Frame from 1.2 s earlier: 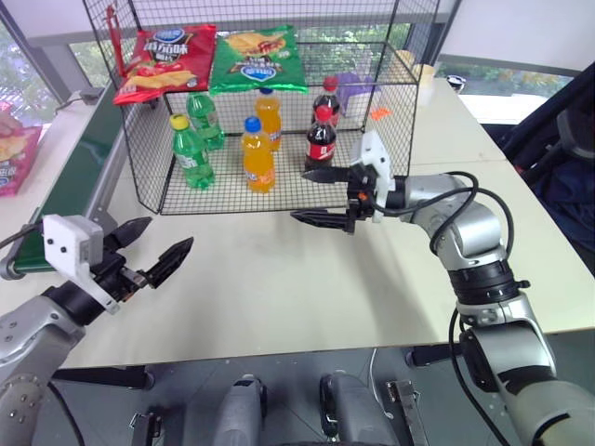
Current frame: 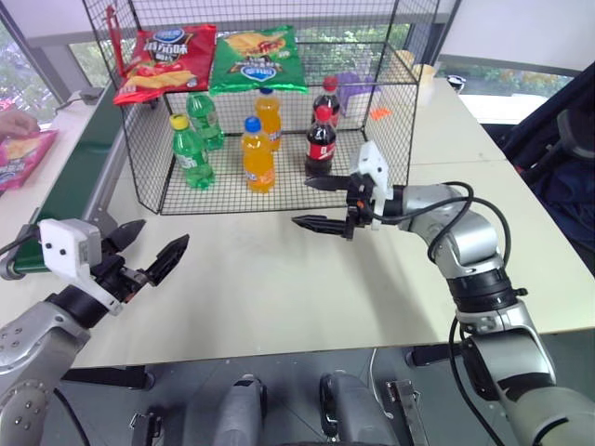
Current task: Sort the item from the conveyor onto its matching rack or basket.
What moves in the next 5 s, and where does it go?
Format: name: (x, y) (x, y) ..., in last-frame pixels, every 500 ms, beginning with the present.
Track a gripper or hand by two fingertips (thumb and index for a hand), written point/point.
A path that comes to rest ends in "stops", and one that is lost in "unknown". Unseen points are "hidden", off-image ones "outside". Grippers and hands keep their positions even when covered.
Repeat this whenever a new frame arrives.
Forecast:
pink chip bag: (17, 159) (66, 117) (102, 99) (94, 128) (78, 158) (61, 196) (50, 216) (41, 231) (41, 223) (73, 139) (106, 86)
left gripper: (145, 220)/(189, 235) (130, 218)/(178, 230) (72, 224)/(117, 232) (0, 252)/(28, 255) (0, 277)/(22, 280) (0, 277)/(30, 280) (0, 275)/(23, 277) (0, 273)/(13, 273) (0, 270)/(0, 269) outside outside
right gripper: (304, 182)/(291, 219) (299, 183)/(286, 219) (289, 186)/(276, 222) (273, 191)/(263, 229) (269, 193)/(259, 231) (273, 193)/(262, 231) (274, 194)/(263, 232) (275, 195)/(264, 232) (274, 194)/(262, 232) (266, 188)/(255, 227) (254, 166)/(242, 196)
hand on the right: (26, 134)/(39, 129) (67, 92)/(79, 87) (66, 73)/(78, 62) (14, 91)/(28, 71) outside outside outside outside outside outside outside

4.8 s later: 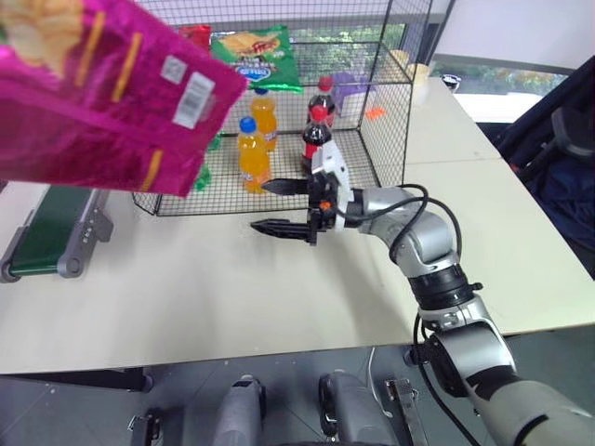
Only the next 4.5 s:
pink chip bag: (93, 88) (126, 82) (142, 85) (176, 80) (275, 55) (322, 43) (370, 32) (362, 33) (349, 44) (338, 52)
left gripper: outside (23, 5)/(28, 0) (23, 12)/(32, 1) (4, 65)/(31, 29) (9, 123)/(52, 128) (54, 131)/(93, 138) (99, 140)/(135, 147) (103, 141)/(140, 148) (106, 142)/(143, 149) (108, 142)/(146, 149)
right gripper: (261, 185)/(250, 224) (242, 138)/(230, 153) (223, 102)/(213, 99) (237, 91)/(233, 86) (305, 67)/(303, 62) (335, 46)/(334, 41) (364, 26)/(364, 20) (344, 35)/(343, 29) (317, 52)/(315, 45) (291, 64)/(288, 58)

